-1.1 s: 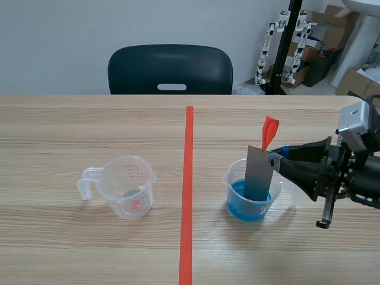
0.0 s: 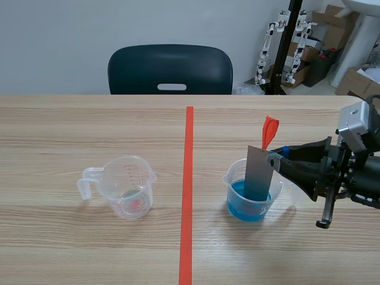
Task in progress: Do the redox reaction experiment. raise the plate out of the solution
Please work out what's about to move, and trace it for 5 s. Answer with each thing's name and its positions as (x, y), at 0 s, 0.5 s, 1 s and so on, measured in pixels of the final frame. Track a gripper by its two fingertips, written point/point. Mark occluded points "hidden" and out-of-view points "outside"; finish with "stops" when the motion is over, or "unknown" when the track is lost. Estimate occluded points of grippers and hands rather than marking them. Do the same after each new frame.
metal plate with red loop: (259, 170) (259, 170) (259, 170) (264, 169) (263, 154) (262, 139) (264, 123) (287, 102) (294, 90) (294, 87) (294, 86)
robot's left gripper: outside outside outside outside outside (65, 196)/(93, 237) (153, 188)/(153, 188) (183, 146)/(183, 146) (187, 144)/(187, 144) (213, 142)/(213, 142) (215, 146)/(215, 146)
robot's right gripper: (274, 155)/(274, 154) (274, 155)/(274, 154) (274, 155)/(274, 154) (280, 154)/(280, 154) (284, 131)/(285, 131) (283, 109)/(283, 109) (282, 92)/(282, 92) (310, 60)/(310, 60) (325, 42)/(325, 42) (326, 37)/(326, 37) (326, 39)/(326, 38)

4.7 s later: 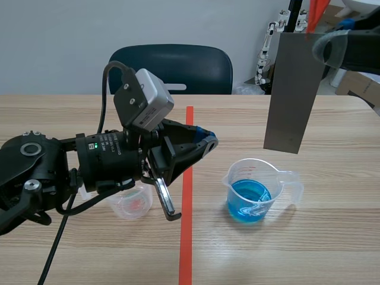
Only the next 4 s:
robot's left gripper: (213, 142)/(213, 142) (217, 149)/(217, 149) stops

